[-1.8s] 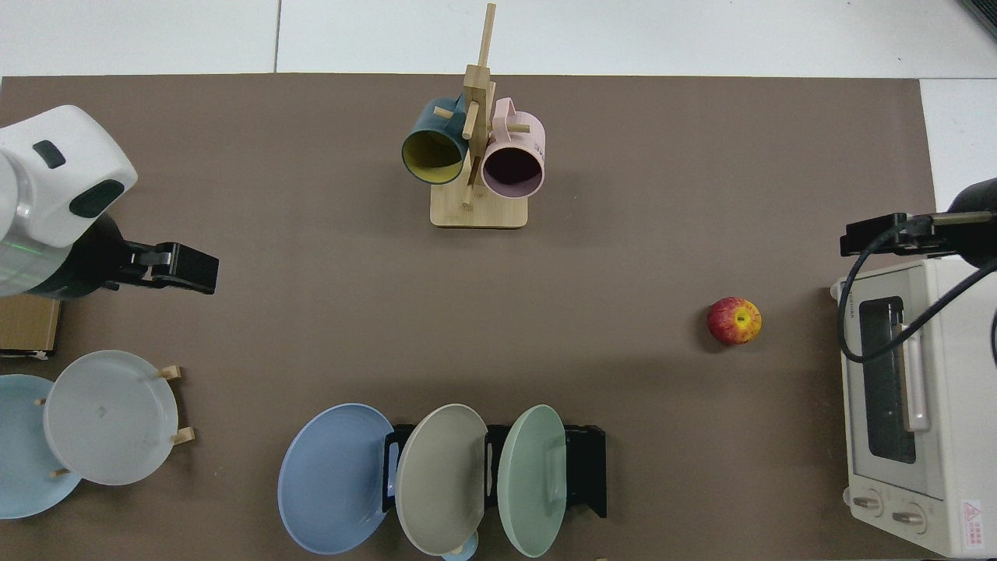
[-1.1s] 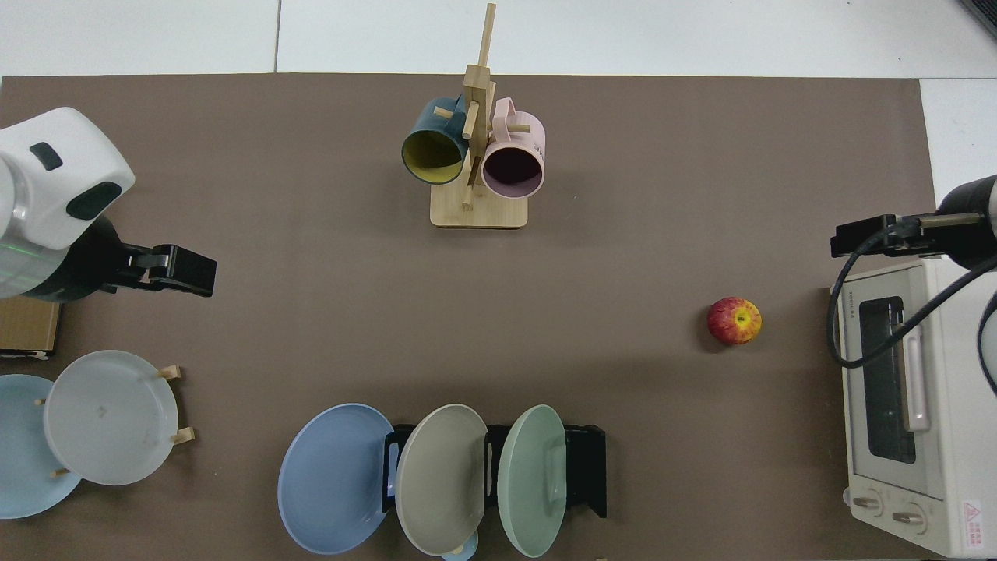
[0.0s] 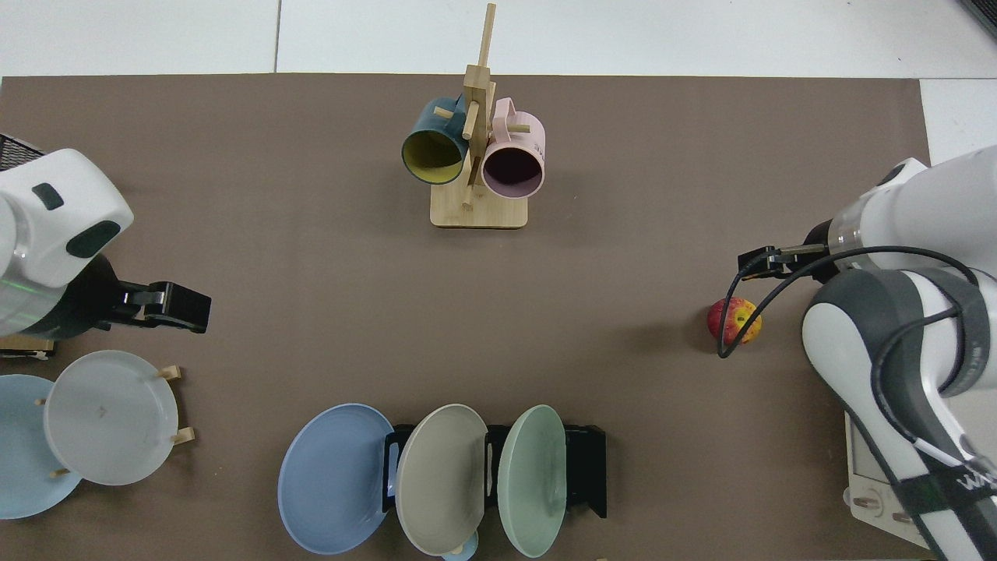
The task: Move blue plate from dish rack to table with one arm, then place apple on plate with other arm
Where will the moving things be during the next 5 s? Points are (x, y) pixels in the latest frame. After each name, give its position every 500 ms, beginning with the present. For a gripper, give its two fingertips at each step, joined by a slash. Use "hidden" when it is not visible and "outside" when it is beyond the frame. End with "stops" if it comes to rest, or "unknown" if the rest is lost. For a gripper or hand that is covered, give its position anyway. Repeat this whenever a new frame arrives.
blue plate: (338, 478) (338, 478) (338, 478) (341, 479) (340, 485) (324, 477) (285, 415) (291, 347) (339, 312) (399, 295) (446, 299)
red apple: (734, 321) (734, 321) (734, 321) (734, 321) (734, 321) (734, 321) (745, 309) (761, 285) (761, 278) (749, 277) (733, 280)
robot's left gripper: (200, 322)/(111, 321) (253, 392)/(178, 386) (311, 439)/(247, 431) (330, 479)/(276, 469) (322, 500)/(308, 496) (293, 493)/(283, 491) (252, 432)/(241, 431) (258, 366)/(250, 366) (318, 325)/(312, 326) (364, 316)/(359, 317) (427, 322)/(421, 323)
robot's right gripper: (812, 273)/(747, 275) (787, 280)/(727, 281) (773, 297)/(716, 297) (762, 309)/(708, 310) (757, 321)/(704, 322) (753, 322)/(709, 325) (761, 311)/(715, 314) (784, 286)/(732, 290) (783, 276)/(730, 281) (772, 277)/(720, 283) (755, 280)/(702, 285)

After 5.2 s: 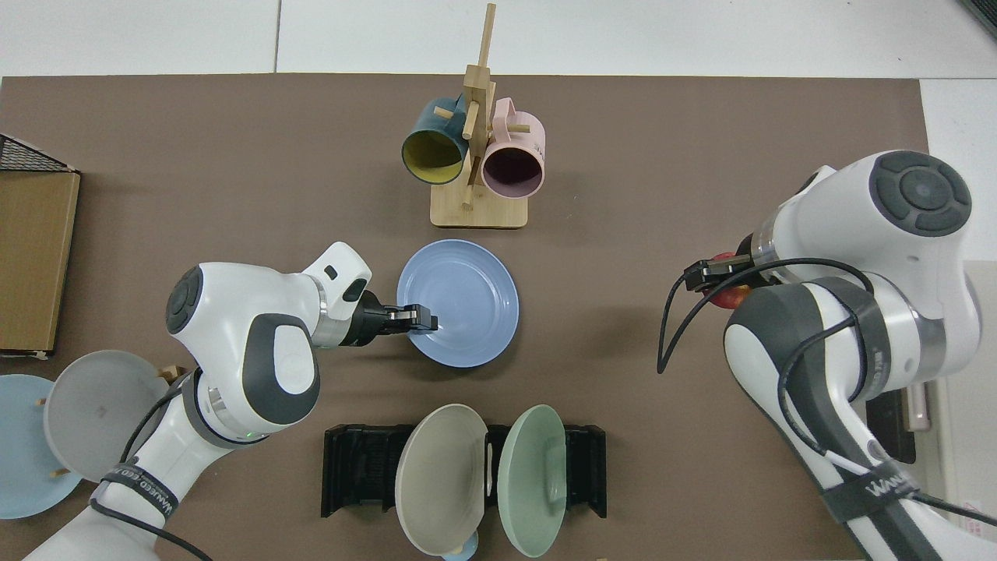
red apple: (728, 280) (717, 283) (699, 288) (670, 298) (616, 313) (547, 322) (490, 327) (481, 327) stops
robot's left gripper: (435, 324)/(421, 326) (439, 324)/(408, 328) (380, 327)/(339, 327) (277, 305)/(204, 300) (222, 293)/(138, 287) (194, 291)/(108, 286) (188, 291)/(103, 286) (187, 290)/(101, 285) (178, 289)/(91, 285) stops
robot's right gripper: (753, 281)/(700, 286) (745, 283)/(692, 287) (723, 289)/(669, 292) (700, 296)/(646, 298) (648, 316)/(593, 312) (568, 328)/(517, 322) (514, 331)/(465, 324) (498, 328)/(452, 322) (510, 326)/(455, 319) (530, 302)/(472, 292) (617, 256)/(555, 257)

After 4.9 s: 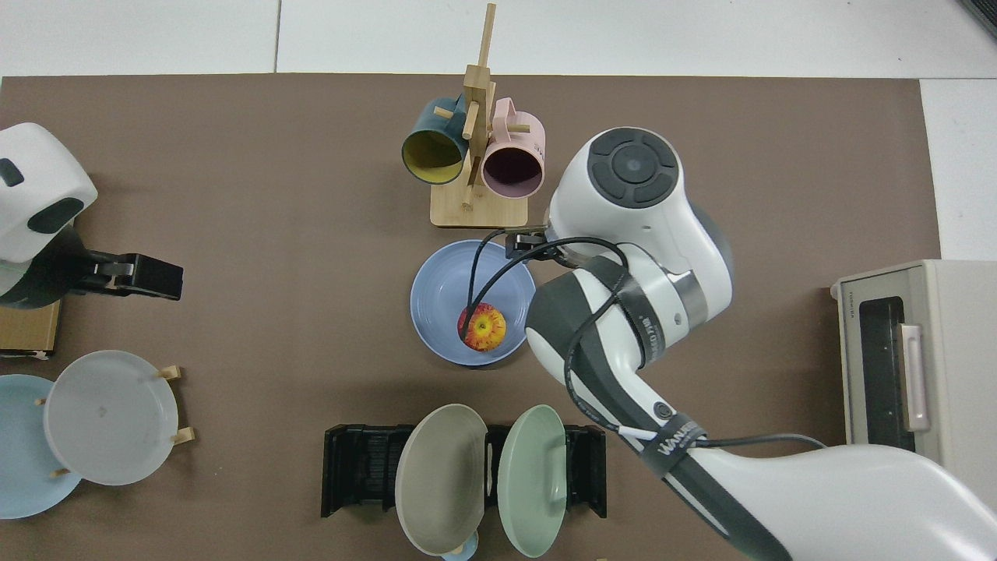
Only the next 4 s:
robot's right gripper: (595, 258)/(533, 257) (658, 280)/(596, 288) (757, 269)/(693, 282) (862, 267)/(791, 278) (894, 265)/(817, 274) (893, 246)/(815, 251) (880, 249)/(802, 251) (888, 249)/(810, 249) (899, 255)/(820, 256)

